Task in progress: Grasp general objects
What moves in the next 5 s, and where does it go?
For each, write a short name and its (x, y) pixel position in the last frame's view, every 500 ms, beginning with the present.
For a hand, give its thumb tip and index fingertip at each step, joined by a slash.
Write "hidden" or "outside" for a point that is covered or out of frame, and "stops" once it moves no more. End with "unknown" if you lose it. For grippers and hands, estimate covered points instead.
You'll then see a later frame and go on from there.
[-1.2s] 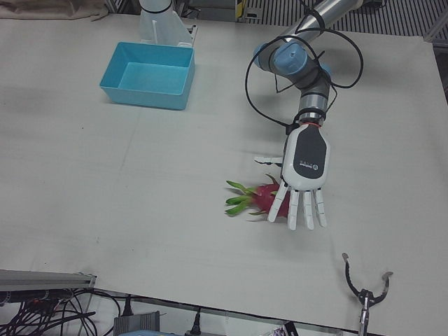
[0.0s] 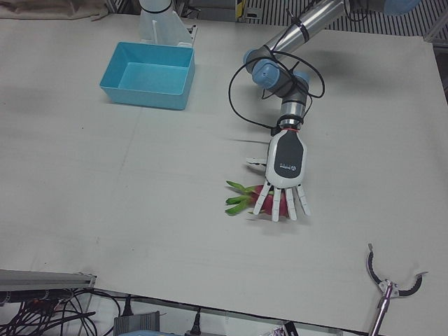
white five-fingered robot hand: (247, 161)/(255, 213) (244, 163)/(255, 216) (243, 166)/(256, 221) (246, 174)/(261, 228) (246, 177)/(261, 232) (244, 177)/(259, 233) (244, 177)/(259, 234) (246, 179)/(260, 234) (248, 181)/(261, 226) (251, 184)/(262, 217) (247, 183)/(257, 207)

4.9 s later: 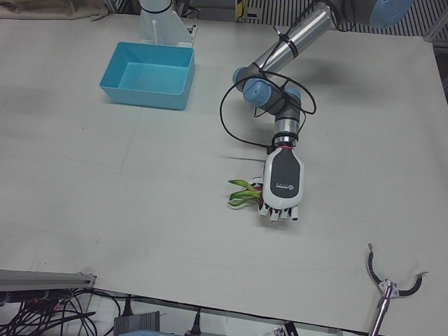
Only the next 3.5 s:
red dragon fruit with green leaves: (268, 198) (222, 169) (176, 140) (131, 111) (121, 95) (113, 79) (113, 74) (114, 68)
white five-fingered robot hand: (253, 186)/(262, 210) (205, 155)/(213, 180) (158, 124)/(164, 150) (112, 94)/(117, 121) (101, 79)/(106, 106) (92, 64)/(96, 93) (88, 52)/(94, 84) (85, 41)/(92, 76)

